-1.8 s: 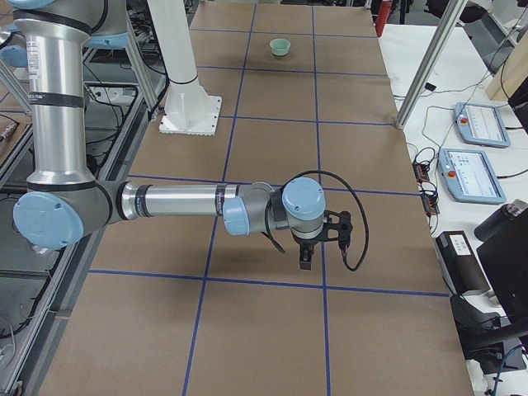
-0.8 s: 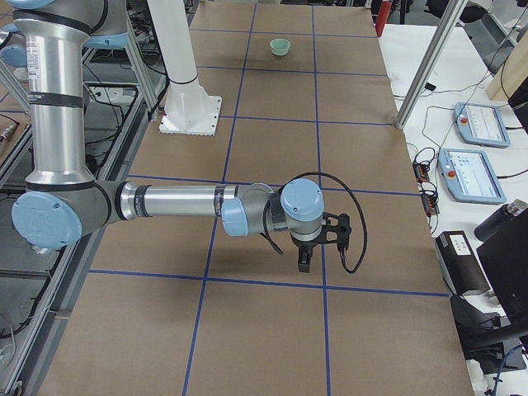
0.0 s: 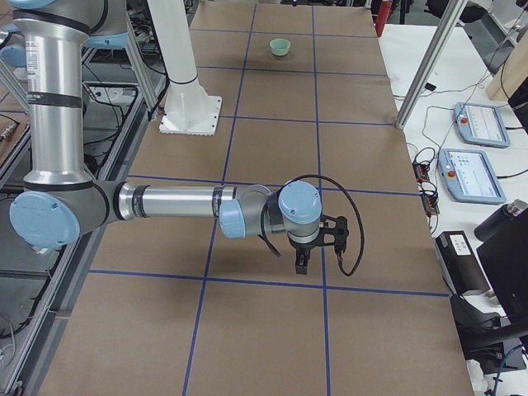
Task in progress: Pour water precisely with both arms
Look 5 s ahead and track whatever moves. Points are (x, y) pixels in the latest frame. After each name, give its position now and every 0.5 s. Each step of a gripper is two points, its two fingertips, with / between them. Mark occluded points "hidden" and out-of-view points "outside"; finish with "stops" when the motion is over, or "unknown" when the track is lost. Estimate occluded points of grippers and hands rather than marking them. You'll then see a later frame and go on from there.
pale green bowl: (280, 47) (280, 47) (280, 47) (280, 47) (282, 48) (284, 43) (297, 37) (303, 64) (308, 93) (307, 105) (306, 116)
robot's left gripper: (292, 2)/(294, 7) (284, 19)/(286, 23) (280, 31)/(281, 37) (279, 39)/(280, 45) (280, 44)/(281, 46) (281, 40)/(282, 40) (294, 34)/(295, 34) (304, 51)/(304, 51) (301, 85)/(301, 85) (300, 102)/(301, 102) (300, 107)/(301, 107)

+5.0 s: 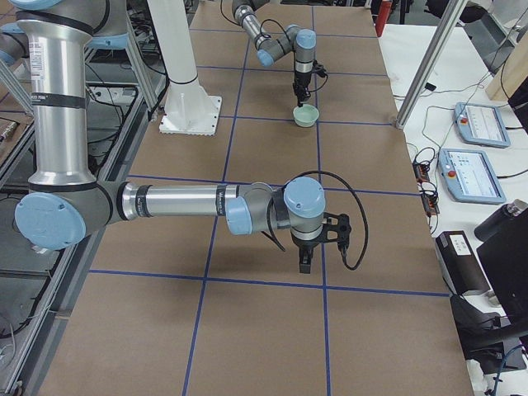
robot's left gripper: (300, 107)/(301, 107) (299, 99)/(306, 105) (299, 90)/(308, 98) (297, 83)/(306, 90) stops
robot's right gripper: (309, 237)/(307, 266) (313, 223)/(314, 251) (310, 198)/(311, 226) (301, 174)/(299, 195) (285, 154)/(279, 171) (281, 154)/(275, 169) (284, 173)/(279, 189) (283, 179)/(279, 195) (282, 184)/(278, 199) (283, 184)/(281, 199) (287, 185)/(287, 201)

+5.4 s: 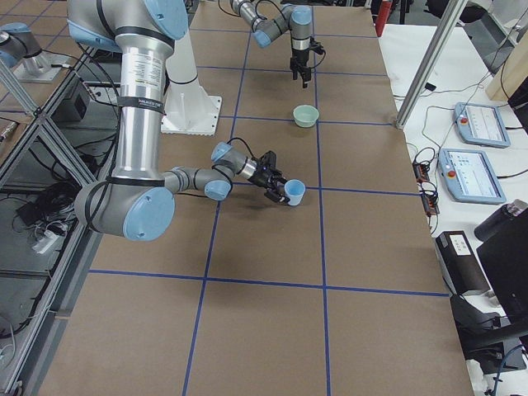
light blue cup: (295, 192) (295, 191) (297, 191) (303, 190) (310, 182) (318, 161) (321, 132) (317, 111) (310, 100) (305, 105) (301, 110)
robot's left gripper: (296, 81)/(305, 88) (296, 81)/(305, 89) (296, 81)/(305, 89) (296, 81)/(305, 89) (296, 81)/(305, 88) (298, 74)/(305, 81) (300, 56)/(305, 63) (300, 52)/(305, 59) (301, 48)/(305, 55) (302, 43)/(305, 50) (303, 39)/(306, 47)
robot's right gripper: (291, 186)/(291, 201) (294, 186)/(294, 201) (299, 185)/(299, 200) (304, 188)/(305, 202) (313, 182)/(315, 194) (321, 156)/(325, 167) (321, 115)/(331, 123) (312, 94)/(323, 100) (298, 103)/(309, 109) (293, 107)/(305, 111) (296, 111)/(308, 114)

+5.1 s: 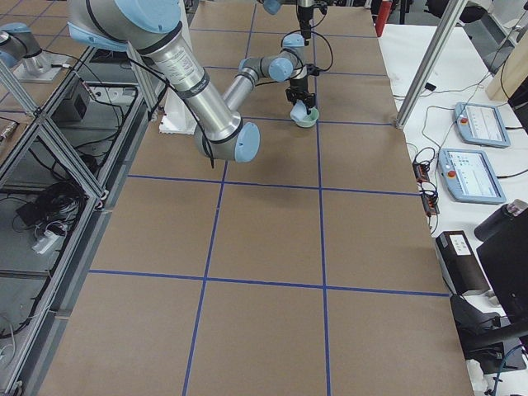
light blue cup: (300, 111) (301, 110) (301, 110) (302, 110) (303, 109) (311, 116) (324, 129) (336, 142) (336, 168) (333, 195) (329, 221)
robot's right gripper: (297, 111)/(309, 114) (297, 112)/(310, 115) (296, 115)/(310, 115) (295, 115)/(309, 113) (296, 114)/(310, 113) (302, 105)/(316, 106) (314, 102)/(326, 108) (338, 133)/(343, 145) (343, 172)/(343, 187) (344, 197)/(342, 213) (334, 216)/(332, 233)

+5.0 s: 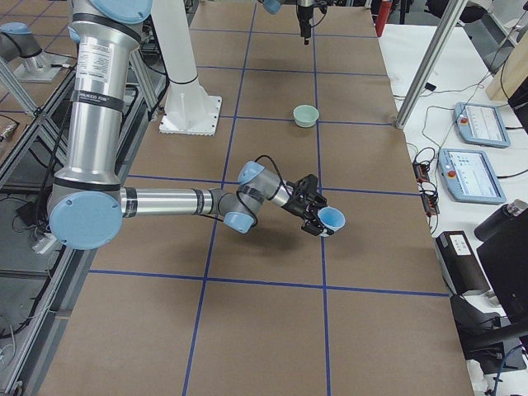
light blue cup: (330, 221) (312, 222) (296, 224) (294, 229) (293, 236) stops
robot's left gripper: (302, 38)/(306, 45) (302, 38)/(306, 45) (302, 38)/(306, 46) (302, 39)/(306, 46) (302, 39)/(305, 46) (302, 39)/(305, 46) (302, 39)/(305, 46) (302, 39)/(306, 46) (305, 44)/(308, 50) (305, 66)/(310, 72) (305, 90)/(311, 97)
robot's right gripper: (335, 216)/(333, 233) (313, 220)/(311, 235) (302, 220)/(299, 235) (300, 224)/(298, 239) (299, 231)/(297, 247) (299, 230)/(297, 247) (298, 226)/(295, 246) (296, 214)/(295, 234) (312, 216)/(315, 237) (331, 214)/(337, 237) (335, 208)/(340, 233)

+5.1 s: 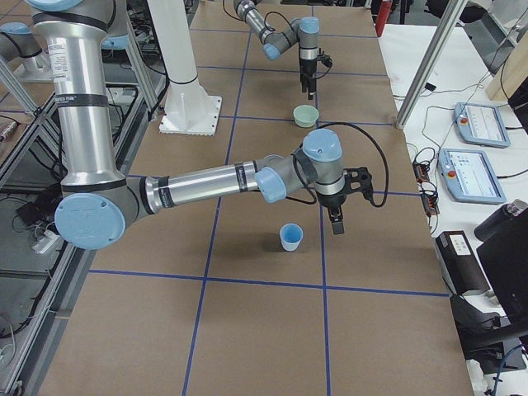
pale green bowl: (306, 116) (307, 114) (309, 113) (310, 112) (310, 82) (298, 54) (287, 53) (277, 52) (269, 52) stops
robot's left gripper: (305, 94)/(310, 100) (302, 104)/(307, 111) (301, 110)/(304, 114) (308, 107)/(308, 107) (316, 77)/(316, 77) (297, 52)/(297, 52) (284, 45)/(284, 45) (272, 52)/(272, 52) (267, 49)/(267, 49) (266, 48)/(266, 51) (267, 42)/(268, 48)
robot's right gripper: (335, 207)/(340, 232) (334, 206)/(340, 231) (333, 207)/(339, 232) (334, 204)/(341, 229) (334, 201)/(341, 225) (332, 200)/(339, 225) (327, 203)/(333, 228) stops

